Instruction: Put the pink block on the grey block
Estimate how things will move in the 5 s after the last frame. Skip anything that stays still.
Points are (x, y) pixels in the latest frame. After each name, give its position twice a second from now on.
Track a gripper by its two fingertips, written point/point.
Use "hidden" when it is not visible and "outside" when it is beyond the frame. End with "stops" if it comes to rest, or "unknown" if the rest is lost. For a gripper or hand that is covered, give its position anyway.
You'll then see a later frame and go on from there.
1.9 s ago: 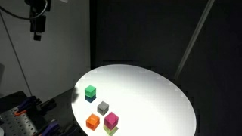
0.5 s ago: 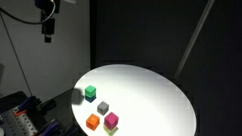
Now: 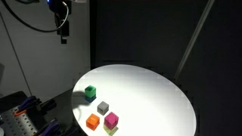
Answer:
gripper: (63, 44)/(59, 36) (77, 50)/(73, 41) (87, 59)/(84, 50) (92, 69)/(89, 59) (93, 79)/(91, 68) (93, 88)/(90, 76) (92, 93)/(90, 81) (92, 93)/(90, 82) (92, 96)/(90, 84) (99, 102)/(95, 90) (103, 111)/(98, 98)

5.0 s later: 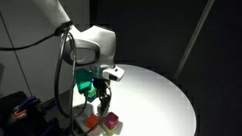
gripper: (103, 111)/(98, 98) (102, 114)/(97, 101) (102, 114)/(97, 101) (104, 113)/(99, 100) (108, 114)/(102, 101) (111, 118)/(105, 105) (115, 121)/(107, 108) (116, 123)/(107, 110) (116, 126)/(107, 113) (116, 127)/(107, 115) (117, 128)/(107, 116)

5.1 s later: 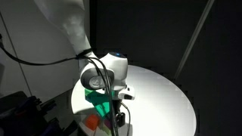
pink block: (111, 121) (112, 123) (112, 123) (113, 121) (114, 117) (111, 111) (108, 107) (104, 103) (101, 99) (100, 97) (100, 96)
gripper: (117, 128)/(107, 116) (116, 129)/(108, 117) (115, 128)/(109, 120) (115, 126)/(110, 119) (117, 121)/(111, 114) (116, 115)/(110, 109) (111, 108)/(105, 102) (106, 105)/(100, 100) (103, 102)/(98, 97) (101, 98)/(96, 94) (102, 97)/(97, 93)

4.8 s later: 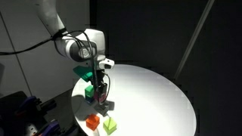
pink block: (100, 96) (101, 97) (103, 98) (103, 99) (103, 99) (104, 99) (104, 99) (104, 100) (104, 101) stops
gripper: (101, 97)/(96, 93) (103, 97)/(99, 93) (104, 99)/(100, 95) (105, 100)/(100, 96) (105, 100)/(100, 96) (105, 100)/(101, 96) (106, 100)/(102, 96) (106, 100)/(101, 96) (106, 101)/(101, 97) stops

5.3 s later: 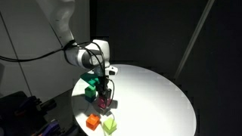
gripper: (106, 103)/(101, 99) (106, 103)/(101, 99) (106, 104)/(101, 100) (107, 104)/(100, 98) (107, 104)/(100, 97) (106, 101)/(98, 95) (104, 99)/(97, 93) (99, 98)/(92, 91) (93, 94)/(86, 87) (91, 90)/(83, 83) (91, 90)/(83, 83)

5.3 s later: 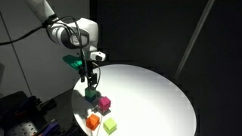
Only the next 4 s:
gripper: (91, 90)/(83, 83) (91, 89)/(83, 83) (91, 87)/(82, 81) (87, 86)/(78, 79) (83, 82)/(75, 75) (82, 77)/(73, 70) (79, 74)/(71, 67) stops

